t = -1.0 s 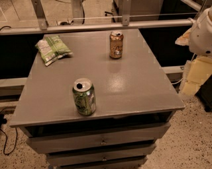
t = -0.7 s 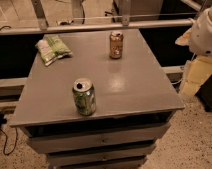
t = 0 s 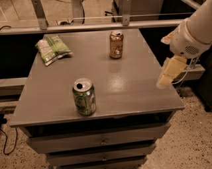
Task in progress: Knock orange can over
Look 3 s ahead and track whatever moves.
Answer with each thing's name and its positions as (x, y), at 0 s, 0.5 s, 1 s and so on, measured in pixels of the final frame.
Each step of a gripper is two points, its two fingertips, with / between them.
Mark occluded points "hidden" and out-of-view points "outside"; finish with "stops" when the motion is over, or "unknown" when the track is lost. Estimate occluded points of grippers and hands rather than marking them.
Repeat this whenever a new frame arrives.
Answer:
orange can: (116, 45) (116, 45) (116, 45) (115, 45) (113, 45) (100, 44) (90, 37)
robot gripper: (161, 86)/(162, 41) (140, 74)/(149, 37) (122, 61)/(135, 32) (112, 56)/(125, 33) (104, 51)/(115, 32) (103, 45)/(114, 28) (111, 47)/(121, 28)

